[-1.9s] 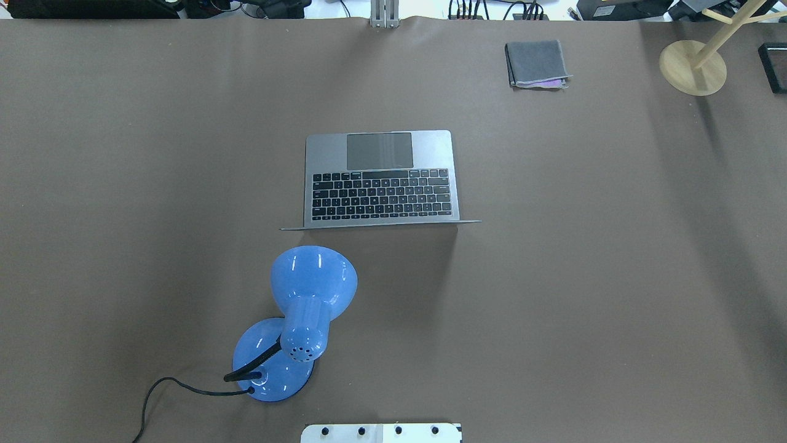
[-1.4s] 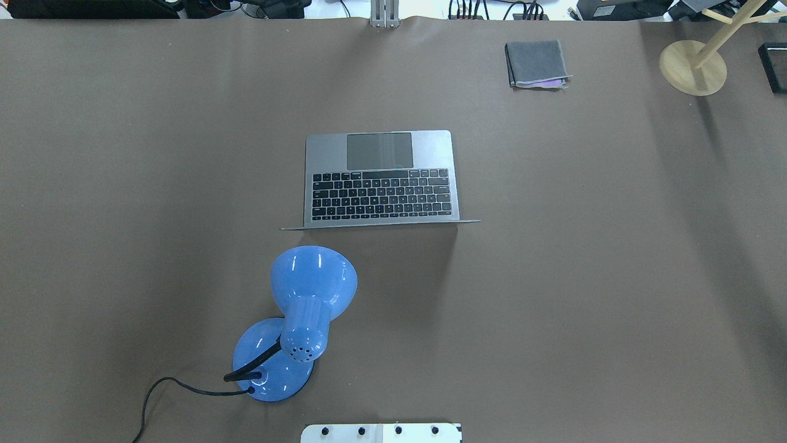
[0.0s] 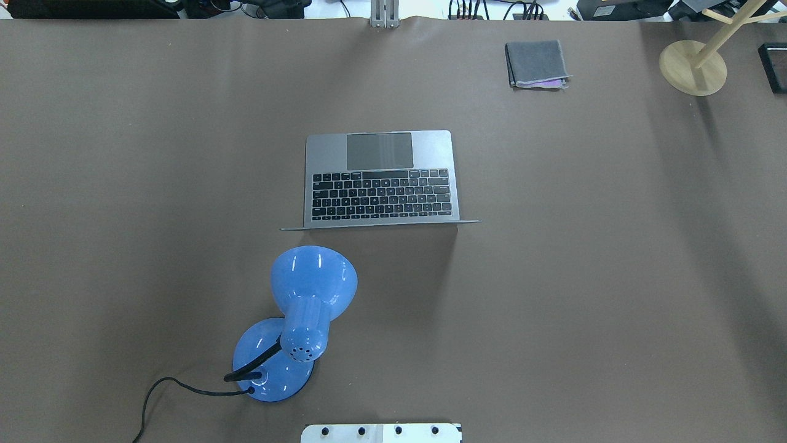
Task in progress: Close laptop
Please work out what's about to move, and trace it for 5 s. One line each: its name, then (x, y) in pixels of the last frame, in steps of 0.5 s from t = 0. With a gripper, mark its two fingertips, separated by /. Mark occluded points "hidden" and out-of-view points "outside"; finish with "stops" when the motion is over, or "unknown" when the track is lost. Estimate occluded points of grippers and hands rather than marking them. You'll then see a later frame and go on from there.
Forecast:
robot's left gripper: outside (10, 170)/(61, 165) (171, 217)/(206, 207) (245, 239)/(245, 239) (283, 244)/(283, 244) (289, 246)/(289, 246) (295, 247)/(295, 247) (295, 241)/(295, 241) (295, 194)/(295, 194) (299, 153)/(299, 153) (306, 140)/(306, 140)
robot's right gripper: outside (731, 180)/(782, 178) (619, 203)/(637, 205) (521, 253)/(521, 253) (490, 263)/(490, 263) (479, 246)/(479, 246) (476, 238)/(476, 238) (466, 221)/(466, 221) (464, 184)/(464, 184) (454, 144)/(454, 144) (442, 130)/(442, 130)

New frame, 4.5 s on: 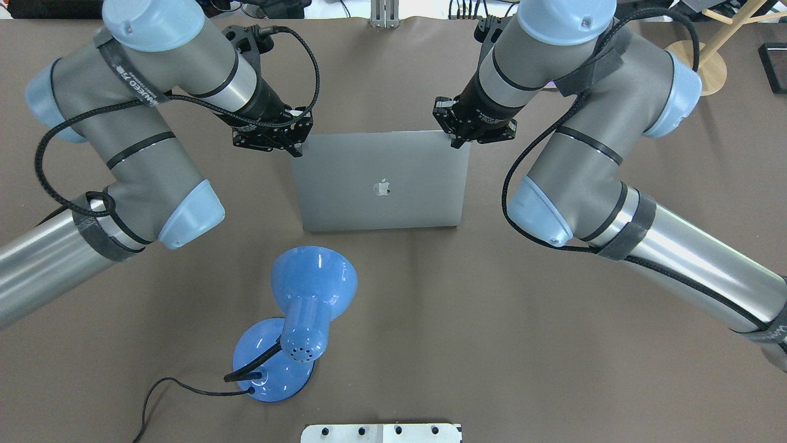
robot's left gripper: (299, 154)/(299, 154) (306, 140)/(306, 140) (310, 130)/(310, 130) (316, 134)/(316, 134) (319, 142)/(319, 142) (309, 129)/(309, 129) (183, 104)/(183, 104) (27, 110)/(27, 110) outside outside outside
robot's right gripper: (454, 146)/(454, 146) (443, 131)/(443, 131) (434, 125)/(434, 125) (437, 129)/(437, 129) (435, 131)/(435, 131) (458, 114)/(458, 114) (577, 98)/(577, 98) (724, 131)/(724, 131) outside outside outside

